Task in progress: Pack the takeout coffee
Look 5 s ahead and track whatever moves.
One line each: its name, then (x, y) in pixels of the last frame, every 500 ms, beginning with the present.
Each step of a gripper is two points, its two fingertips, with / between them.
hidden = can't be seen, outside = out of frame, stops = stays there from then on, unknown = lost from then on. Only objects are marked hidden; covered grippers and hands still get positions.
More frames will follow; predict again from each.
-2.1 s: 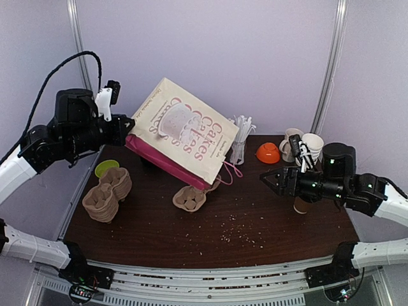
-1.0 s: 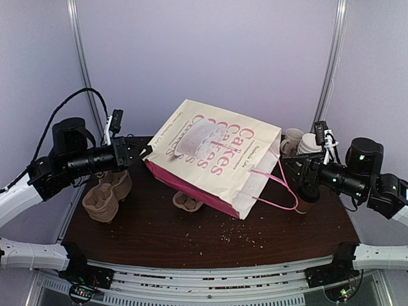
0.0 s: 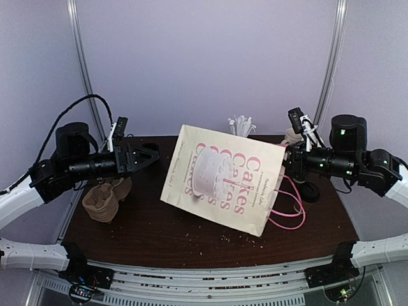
pink and cream paper bag: (223, 180) (238, 185) (241, 186) (238, 185) (236, 185) (231, 185) (227, 183) (234, 180) (192, 149) (151, 134) (150, 130)
robot's left gripper: (149, 161)/(158, 155) (130, 149)/(148, 144) (138, 153)/(160, 154) (193, 152)/(220, 172) (222, 179)/(249, 209) (229, 175)/(251, 198) (240, 179)/(242, 181) (224, 163)/(225, 163) (174, 122)/(175, 123) (124, 110)/(125, 110) (130, 110)/(131, 110)
robot's right gripper: (272, 153)/(272, 153) (278, 157)/(278, 157) (276, 161)/(276, 161) (269, 152)/(269, 152) (266, 154)/(266, 154) (263, 156)/(263, 156) (262, 157)/(262, 157) (254, 143)/(276, 144) (266, 131)/(286, 133) (223, 174)/(239, 171) (192, 177)/(207, 172)

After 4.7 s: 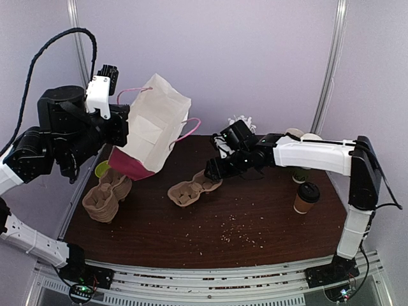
pink and cream paper bag: (150, 129) (150, 130) (151, 132) (152, 134) (162, 145) (182, 162) (179, 168) (174, 169) (174, 170) (175, 173) (177, 176)
brown pulp cup carrier: (195, 187) (195, 187) (196, 187) (198, 189) (228, 205) (244, 224) (248, 231) (248, 231) (248, 231) (250, 221) (253, 208)
robot's left gripper: (127, 108)/(128, 109) (130, 109)/(130, 110) (125, 111)/(126, 112) (126, 114)/(126, 115) (134, 123)/(135, 123) (171, 144)/(171, 144) (159, 143)/(160, 143) (155, 146)/(156, 146) (155, 146)/(156, 146) (157, 148)/(158, 148) (160, 151)/(161, 151)
robot's right gripper: (205, 175)/(221, 171) (188, 182)/(203, 176) (191, 187)/(203, 181) (195, 189)/(202, 186) (223, 199)/(230, 195) (243, 225)/(255, 218) (242, 227)/(254, 219) (245, 234)/(255, 227) (247, 232)/(254, 228) (253, 222)/(259, 218) (257, 214)/(262, 211)

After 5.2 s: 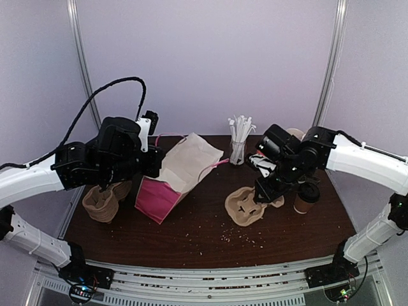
pink and cream paper bag: (177, 177) (188, 182) (199, 189) (211, 197) (221, 203) (221, 203) (219, 204) (218, 202) (216, 201) (214, 202) (212, 203)
brown pulp cup carrier: (254, 204) (264, 155) (264, 139) (258, 146) (250, 152) (235, 153) (226, 167) (227, 177) (222, 182) (217, 186) (212, 189)
robot's left gripper: (163, 154)/(164, 154) (178, 155)/(179, 155) (194, 156)/(195, 156) (212, 158)/(213, 158) (215, 167)/(216, 167) (206, 165)/(207, 165) (200, 165)/(201, 165) (197, 165)/(198, 165) (197, 165)/(197, 164) (194, 164)/(195, 164) (193, 165)/(194, 165)
robot's right gripper: (257, 199)/(262, 196) (274, 146)/(281, 144) (268, 138)/(274, 136) (280, 128)/(286, 127) (257, 149)/(263, 146) (242, 147)/(248, 143) (233, 164)/(239, 161) (235, 176)/(241, 172) (230, 183)/(235, 179) (225, 189)/(230, 185) (214, 185)/(219, 181)

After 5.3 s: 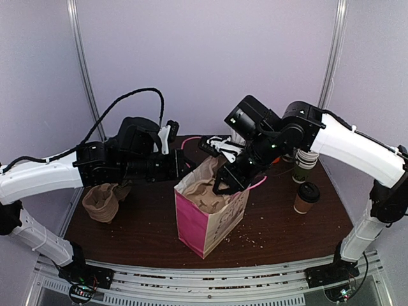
pink and cream paper bag: (211, 205) (210, 205) (209, 205) (210, 204) (206, 203) (201, 200) (198, 198) stops
brown pulp cup carrier: (210, 191) (209, 193) (209, 196) (210, 202) (206, 202) (202, 199) (199, 198) (199, 199) (200, 199) (201, 199) (199, 201)
robot's left gripper: (193, 166)/(194, 166) (192, 166)/(192, 166) (189, 167)/(189, 167) (186, 166)/(187, 166) (185, 165)/(186, 165) (184, 161)/(184, 160) (181, 158)/(182, 157) (177, 160)/(178, 159) stops
robot's right gripper: (215, 192)/(220, 187) (208, 197)/(213, 192) (211, 202)/(215, 197) (213, 207)/(218, 203) (208, 208)/(213, 203) (204, 202)/(209, 197) (199, 199)/(204, 195) (197, 203)/(202, 198) (199, 204)/(204, 199) (199, 204)/(204, 200) (200, 208)/(204, 203)

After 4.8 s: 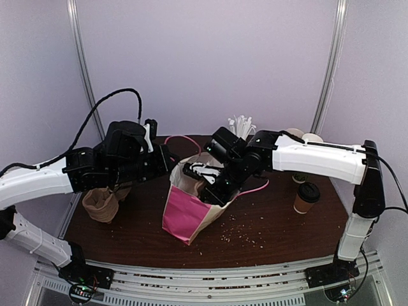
pink and cream paper bag: (198, 198) (198, 193) (198, 193) (198, 193) (198, 193) (198, 192) (205, 197) (211, 199) (216, 200) stops
robot's left gripper: (177, 159)/(178, 159) (178, 160)/(179, 160) (180, 161)/(180, 161) (180, 162)/(181, 162) (181, 162)/(181, 162) (180, 161)/(180, 161) (180, 165)/(181, 165) (183, 165)/(184, 165) (184, 165)/(184, 165) (191, 168)/(191, 168) (198, 168)/(199, 168)
robot's right gripper: (202, 208)/(206, 203) (197, 207)/(201, 203) (196, 212)/(201, 207) (194, 214)/(200, 208) (193, 218)/(205, 207) (190, 206)/(208, 190) (192, 187)/(212, 171) (185, 177)/(206, 163) (189, 151)/(212, 141) (195, 120)/(216, 118) (195, 103)/(212, 108)

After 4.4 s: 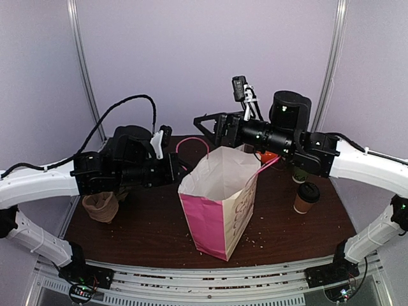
pink and cream paper bag: (220, 201) (218, 199) (217, 197) (215, 192) (216, 183) (218, 188) (219, 193) (219, 200) (218, 206) (218, 205) (217, 201)
brown pulp cup carrier: hidden hidden hidden (212, 204) (206, 187) (212, 192) (217, 197) (214, 200) (211, 203) (210, 204) (208, 205)
robot's left gripper: (190, 168)/(191, 168) (198, 168)/(199, 168) (199, 167)/(199, 167) (194, 165)/(195, 165) (201, 158)/(202, 158) (206, 169)/(207, 169) (207, 165)/(207, 165) (208, 164)/(209, 164) (215, 180)/(216, 180) (209, 187)/(210, 188) (199, 168)/(200, 168)
robot's right gripper: (196, 120)/(217, 118) (194, 105)/(212, 110) (210, 71)/(220, 82) (226, 65)/(243, 73) (247, 154)/(265, 149) (252, 172)/(262, 167) (250, 187)/(254, 184) (252, 190)/(254, 189) (254, 199)/(256, 198) (251, 202)/(258, 196) (251, 186)/(254, 184)

